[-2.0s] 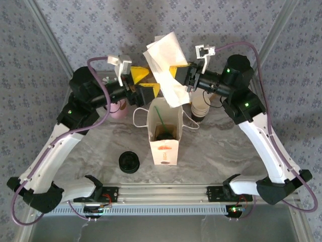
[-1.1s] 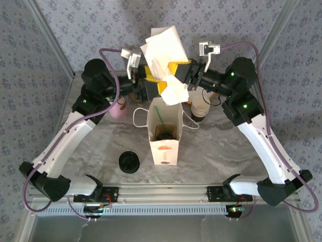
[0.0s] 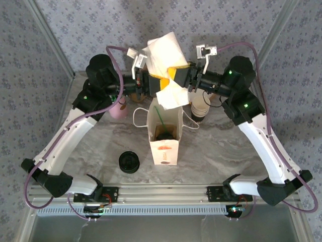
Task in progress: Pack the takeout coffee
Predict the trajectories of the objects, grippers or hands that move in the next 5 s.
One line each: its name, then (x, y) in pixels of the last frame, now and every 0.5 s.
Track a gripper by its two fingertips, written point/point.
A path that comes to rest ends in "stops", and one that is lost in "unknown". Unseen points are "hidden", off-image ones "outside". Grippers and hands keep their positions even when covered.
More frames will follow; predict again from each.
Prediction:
white paper napkin: (167, 70) (163, 85) (161, 96) (162, 96) (162, 97) (163, 98) (164, 99) (166, 101) (165, 104) (163, 108) (163, 105)
robot's left gripper: (168, 80)/(168, 80) (159, 102)/(159, 103) (155, 110)/(155, 110) (156, 110)/(156, 111) (156, 109)/(156, 110) (156, 102)/(158, 110) (136, 94)/(147, 112) (127, 86)/(141, 102) (126, 84)/(141, 99) stops
robot's right gripper: (169, 69)/(171, 67) (185, 76)/(186, 67) (180, 86)/(180, 72) (166, 93)/(166, 83) (168, 87)/(168, 85) (171, 85)/(171, 84) (171, 84)/(171, 83) (169, 93)/(170, 92) (167, 97)/(167, 97) (164, 102)/(164, 101) (163, 99)/(163, 98)

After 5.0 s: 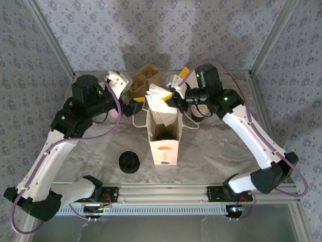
white paper napkin: (163, 105) (163, 111) (163, 117) (164, 118) (164, 118) (165, 117) (165, 116) stops
robot's left gripper: (128, 83)/(143, 98) (129, 84)/(144, 98) (131, 84)/(145, 98) (133, 82)/(147, 96) (133, 80)/(147, 93) (131, 80)/(146, 93) (130, 81)/(145, 95) (125, 81)/(142, 94) (73, 97)/(95, 92) (76, 129)/(94, 123) (86, 126)/(104, 123)
robot's right gripper: (163, 99)/(163, 98) (163, 107)/(163, 106) (162, 112)/(162, 112) (163, 115)/(163, 115) (163, 116)/(164, 109) (162, 111)/(163, 105) (162, 112)/(163, 107) (160, 101)/(163, 94) (208, 72)/(221, 69) (230, 114)/(245, 119) (221, 116)/(237, 118)

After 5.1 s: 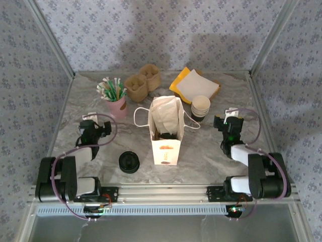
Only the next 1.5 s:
robot's left gripper: (88, 125)/(105, 122) (92, 118)/(109, 116) stops

